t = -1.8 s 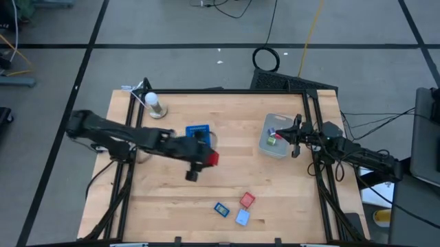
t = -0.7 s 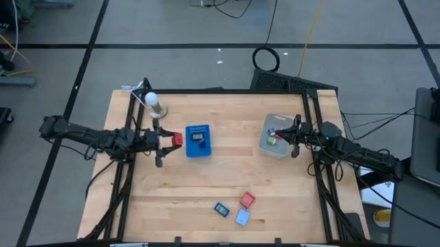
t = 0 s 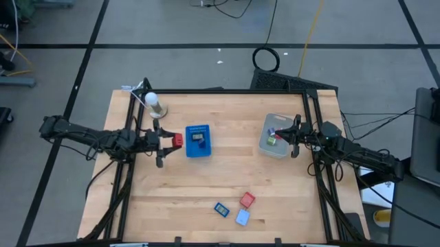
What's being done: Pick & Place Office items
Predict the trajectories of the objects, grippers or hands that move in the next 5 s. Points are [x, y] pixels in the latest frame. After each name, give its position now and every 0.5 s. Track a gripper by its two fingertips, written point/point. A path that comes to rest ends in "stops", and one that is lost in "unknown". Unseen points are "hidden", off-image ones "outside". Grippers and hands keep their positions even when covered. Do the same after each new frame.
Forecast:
red box: [177, 140] [178, 142] [188, 146] [191, 148] [201, 148] [213, 148] [222, 148] [224, 151] [227, 154] stops
robot's left gripper: [181, 135]/[182, 146] [182, 137]/[182, 148] [191, 142]/[191, 153] [195, 145]/[194, 156] [204, 144]/[202, 154] [220, 145]/[218, 156] [227, 142]/[225, 153] [227, 145]/[226, 155] [234, 150]/[232, 160] stops
robot's right gripper: [275, 134]/[275, 134] [277, 130]/[277, 129] [274, 140]/[274, 139] [265, 146]/[267, 136] [247, 153]/[251, 139] [234, 156]/[239, 144] [229, 163]/[235, 153] [228, 160]/[233, 151] stops

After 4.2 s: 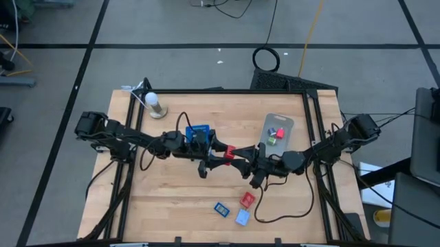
red box: [229, 155] [229, 155] [228, 154] [228, 154] [229, 153] [233, 154] [253, 151] [269, 148] [270, 145] [269, 141] [273, 135]
robot's left gripper: [234, 150]/[232, 160] [234, 152]/[232, 162] [235, 151]/[232, 164] [234, 149]/[230, 168] [224, 145]/[219, 165] [195, 131]/[193, 152] [176, 135]/[175, 149] [177, 141]/[177, 141] stops
robot's right gripper: [227, 157]/[232, 149] [227, 159]/[231, 151] [227, 157]/[231, 148] [228, 155]/[233, 146] [228, 155]/[233, 145] [231, 157]/[235, 147] [253, 155]/[257, 142] [271, 153]/[272, 141] [270, 155]/[272, 142] [269, 149]/[271, 137] [270, 137]/[274, 125]

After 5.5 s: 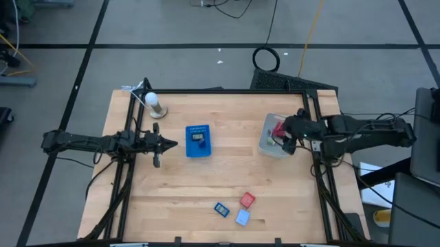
robot's right gripper: [278, 133]/[283, 123] [278, 133]/[283, 124] [275, 137]/[280, 127] [274, 137]/[280, 124] [280, 125]/[284, 113] [284, 130]/[284, 127] [276, 140]/[276, 140] [274, 143]/[274, 143] [274, 144]/[274, 144] stops

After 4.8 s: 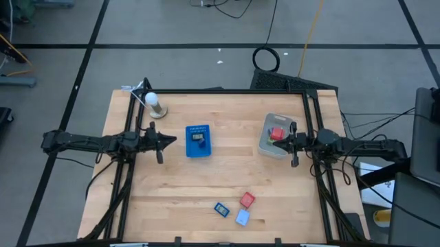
red box: [247, 200] [247, 200] [247, 200] [247, 200] hidden hidden hidden hidden hidden [274, 136] [274, 135]
robot's right gripper: [273, 144]/[273, 144] [261, 153]/[261, 153] [253, 175]/[250, 165] [250, 205]/[241, 190] [253, 204]/[243, 192] [252, 206]/[242, 195] [251, 198]/[246, 190] [245, 187]/[240, 177] [266, 147]/[266, 136] [275, 141]/[276, 131] [275, 140]/[276, 131]

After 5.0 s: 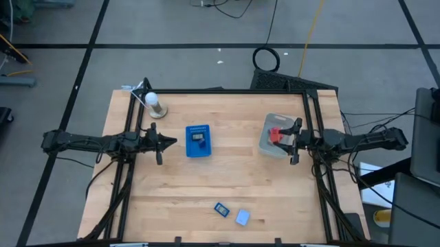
red box: [274, 135] [276, 126] [274, 135] [272, 144] [272, 148] stops
robot's left gripper: [177, 140]/[177, 141] [177, 140]/[177, 141] [177, 140]/[177, 141] [177, 140]/[177, 141] [177, 140]/[177, 141] [177, 140]/[177, 141] [177, 140]/[177, 141] [177, 140]/[177, 141] [177, 141]/[178, 142] [179, 142]/[179, 143] [206, 169]/[205, 171]
robot's right gripper: [275, 140]/[276, 131] [275, 129]/[279, 121] [272, 141]/[275, 133] [272, 147]/[275, 136] [268, 139]/[271, 127] [281, 127]/[281, 123] [284, 130]/[284, 130] [280, 134]/[280, 134] stops

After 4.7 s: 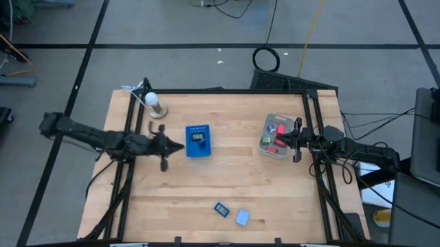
small dark blue box: [221, 209] hidden hidden hidden [223, 208] [225, 201] hidden hidden hidden [230, 193] hidden
robot's left gripper: [184, 146]/[184, 147] [215, 183]/[214, 184] [222, 204]/[217, 214] [225, 204]/[218, 217] [222, 199]/[219, 207] [227, 188]/[222, 197] [231, 191]/[225, 198] [233, 200]/[224, 205] [235, 196]/[228, 199] [230, 180]/[230, 180] [219, 178]/[219, 179]

